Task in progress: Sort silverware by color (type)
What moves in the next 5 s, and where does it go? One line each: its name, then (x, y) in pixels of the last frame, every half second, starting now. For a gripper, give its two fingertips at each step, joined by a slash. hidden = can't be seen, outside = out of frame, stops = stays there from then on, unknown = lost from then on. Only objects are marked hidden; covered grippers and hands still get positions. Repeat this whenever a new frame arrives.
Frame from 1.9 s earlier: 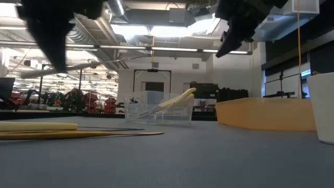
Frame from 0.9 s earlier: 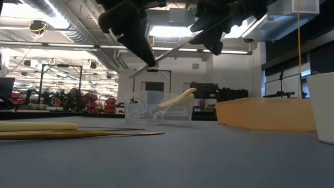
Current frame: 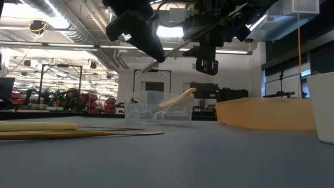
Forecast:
grey-green handled metal utensil: (193, 38) (192, 42) (188, 45) (185, 48) (186, 50) (195, 50) (208, 46) (228, 36) (251, 29) (263, 51) (265, 77)
robot's left gripper: (164, 60)/(164, 60) (164, 62)/(164, 62) (165, 62)/(165, 63) (165, 62)/(164, 63) (167, 60)/(166, 63) (165, 56)/(164, 60) (156, 54)/(155, 57) (147, 58)/(145, 60) stops
robot's right gripper: (184, 39)/(185, 53) (185, 38)/(185, 53) (185, 43)/(185, 52) (185, 53)/(185, 54) (183, 51)/(183, 52) (186, 54)/(187, 55) (200, 49)/(200, 50) (220, 36)/(220, 37) (241, 31)/(241, 31) (253, 54)/(253, 54) (255, 85)/(256, 86)

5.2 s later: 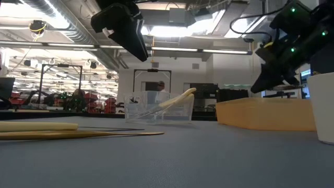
robot's left gripper: (147, 58)/(146, 60) (147, 58)/(146, 60) (147, 58)/(146, 60) (147, 58)/(146, 60) (147, 58)/(146, 60) (147, 58)/(146, 60) (147, 58)/(146, 60) (147, 59)/(146, 60) (142, 62)/(145, 57) (111, 69)/(112, 59) (80, 103)/(78, 99)
robot's right gripper: (252, 90)/(252, 91) (259, 104)/(259, 105) (262, 111)/(262, 111) (266, 120)/(267, 121) (267, 121)/(267, 121) (266, 122)/(269, 122) (265, 122)/(271, 122) (260, 117)/(266, 118) (256, 99)/(261, 100) (247, 83)/(252, 86) (234, 71)/(238, 75)

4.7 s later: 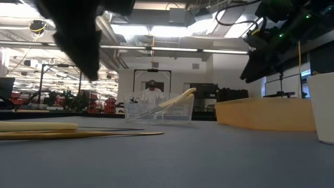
brown wooden knife: (81, 135) (80, 135) (79, 135) (79, 135) (82, 135) (102, 130) (131, 121) (161, 111) (187, 87) (198, 74) (206, 62)
robot's left gripper: (97, 79)/(97, 69) (75, 117)/(73, 116) (62, 140)/(59, 144) (62, 141)/(60, 143) (70, 141)/(70, 141) (72, 138)/(72, 138) (106, 131)/(106, 131) (160, 113)/(161, 113) (189, 87)/(189, 86) (200, 72)/(200, 71) (204, 65)/(205, 65)
robot's right gripper: (241, 79)/(246, 82) (233, 70)/(238, 75) (231, 67)/(235, 72) (231, 67)/(235, 72) (231, 67)/(234, 72) (233, 64)/(234, 71) (241, 58)/(238, 65) (254, 49)/(246, 57) (252, 13)/(239, 23) (240, 33)/(227, 40) (232, 39)/(221, 42)

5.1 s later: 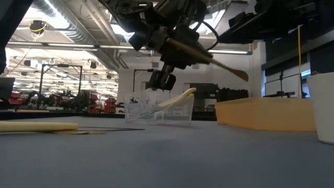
brown wooden knife: (207, 59) (210, 52) (213, 48) (215, 45) (217, 43) (228, 46) (275, 29) (304, 28) (319, 37) (319, 72) (326, 81)
robot's left gripper: (208, 60)/(208, 59) (212, 52)/(213, 51) (216, 43)/(216, 42) (216, 41)/(217, 41) (216, 42)/(217, 40) (217, 51)/(222, 38) (219, 59)/(223, 47) (220, 58)/(225, 45) stops
robot's right gripper: (230, 38)/(219, 41) (222, 53)/(211, 52) (221, 52)/(210, 52) (218, 52)/(213, 52) (218, 51)/(217, 51) (226, 52)/(226, 52) (266, 40)/(266, 40) (333, 20)/(333, 21) outside outside outside

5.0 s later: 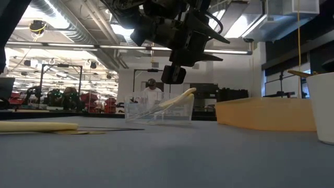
brown wooden knife: (326, 81) (327, 82) (331, 84) stops
robot's left gripper: (222, 57)/(227, 44) (222, 57)/(227, 44) (222, 59)/(227, 46) (222, 59)/(225, 47) (213, 69)/(217, 57) (172, 67)/(176, 59) (109, 75)/(112, 71) (61, 66)/(57, 60) (31, 58)/(27, 50) (7, 94)/(3, 92) (4, 121)/outside
robot's right gripper: outside outside outside outside outside outside/(331, 20) (303, 22)/(291, 28) (281, 31)/(272, 35) (259, 23)/(254, 27) (261, 17)/(254, 22) (261, 17)/(254, 22)

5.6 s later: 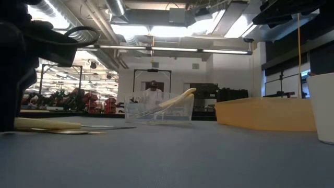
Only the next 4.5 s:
cream-handled metal knife: (67, 125) (70, 126) (76, 116) (129, 83) (174, 49) (192, 37) (199, 31) (201, 29) (204, 29) (205, 30)
robot's left gripper: (12, 129)/(8, 130) (12, 129)/(9, 130) (21, 120)/(20, 120) (89, 84)/(91, 80) (150, 45)/(155, 39) (175, 30)/(180, 23) (182, 24)/(186, 17) (184, 22)/(189, 14) stops
robot's right gripper: (261, 18)/(254, 22) (261, 18)/(254, 22) (260, 17)/(254, 22) outside outside (209, 26)/(203, 22) (202, 45)/(196, 36) (202, 45)/(196, 37) (200, 43)/(197, 39) (200, 43)/(199, 42)

